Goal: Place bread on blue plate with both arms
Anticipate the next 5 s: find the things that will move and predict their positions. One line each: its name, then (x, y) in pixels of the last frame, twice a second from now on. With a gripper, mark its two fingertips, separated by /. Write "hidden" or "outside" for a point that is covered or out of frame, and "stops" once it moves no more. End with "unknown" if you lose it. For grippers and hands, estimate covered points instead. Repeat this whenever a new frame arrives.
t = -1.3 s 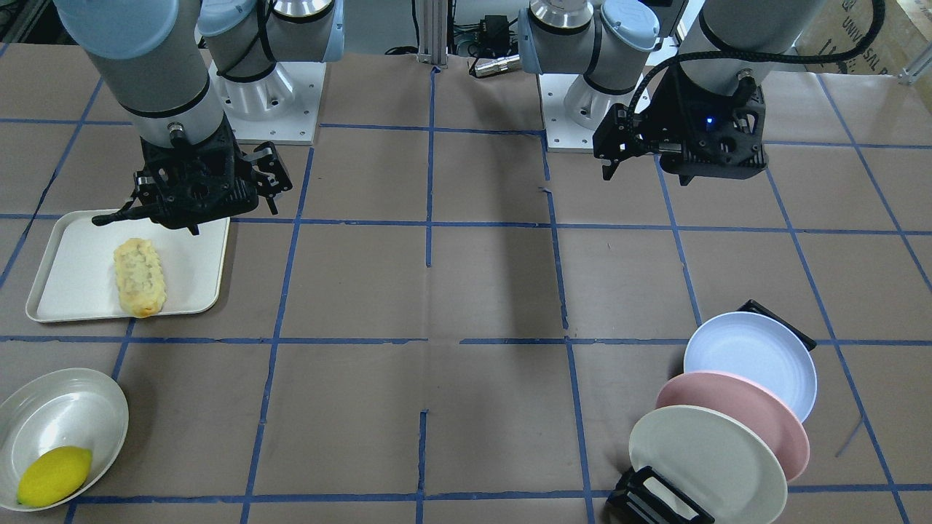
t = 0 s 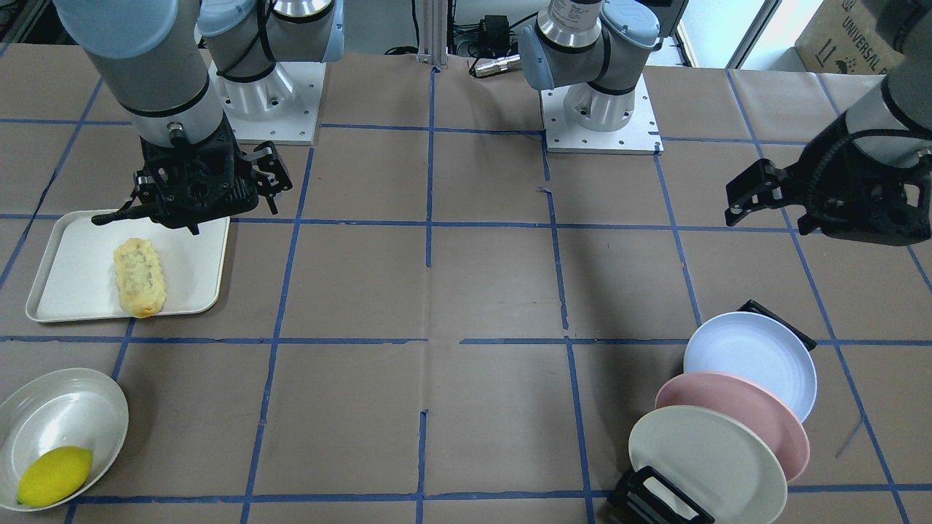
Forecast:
yellow bread loaf: (140, 277) (140, 277) (140, 277) (140, 277) (140, 277) (140, 276) (141, 274) (141, 273) (147, 261) (158, 239) (169, 216)
blue plate: (750, 367) (750, 367) (750, 367) (750, 367) (750, 367) (744, 351) (732, 322) (721, 293) (670, 285) (575, 299) (480, 313)
robot's left gripper: (797, 229)/(731, 221) (862, 274)/(802, 260) (856, 335)/(805, 320) (843, 375)/(797, 361) (808, 382)/(778, 374) (801, 382)/(795, 380) (817, 380)/(814, 379) (806, 324)/(803, 323) (727, 275)/(724, 274) (622, 285)/(619, 284) (534, 325)/(531, 323)
robot's right gripper: (273, 212)/(201, 230) (273, 212)/(201, 230) (254, 223)/(189, 246) (203, 243)/(147, 268) (200, 262)/(145, 288) (173, 276)/(119, 300) (165, 280)/(111, 302) (157, 284)/(124, 297) (136, 274)/(129, 276) (138, 256)/(131, 257) (169, 232)/(161, 233)

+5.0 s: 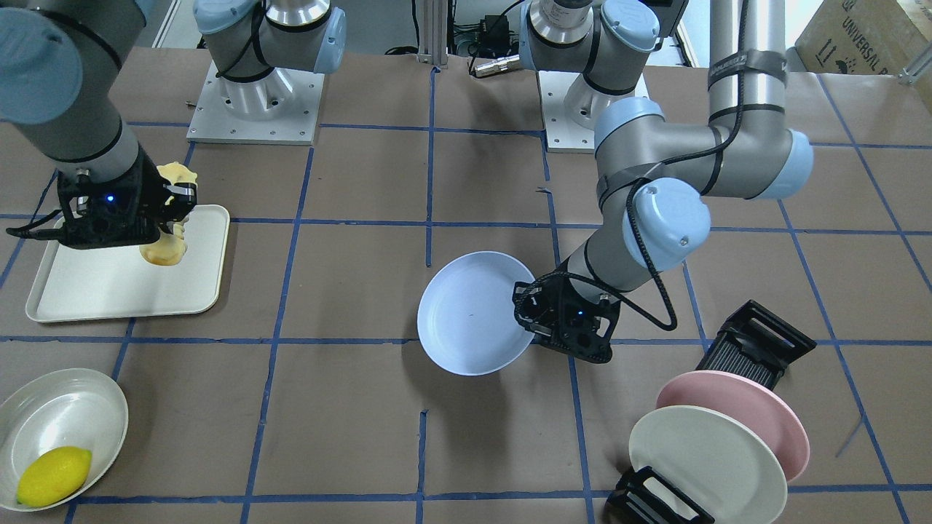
yellow bread loaf: (169, 215) (209, 221) (251, 228) (312, 278) (368, 323) (403, 354) (403, 359) stops
blue plate: (478, 313) (446, 334) (415, 354) stops
robot's left gripper: (533, 326)/(529, 324) (484, 346)/(480, 345) (478, 362)/(466, 358) (546, 343)/(497, 334) (628, 278)/(565, 274) (659, 233)/(591, 230) (666, 223)/(597, 220) stops
robot's right gripper: (169, 231)/(161, 232) (191, 214)/(184, 215) (250, 236)/(243, 238) (302, 271)/(292, 274) (380, 338)/(370, 341) (413, 363)/(399, 368) (435, 373)/(393, 389) (432, 363)/(376, 383) (377, 326)/(319, 343) (300, 277)/(235, 288) (263, 235)/(192, 242)

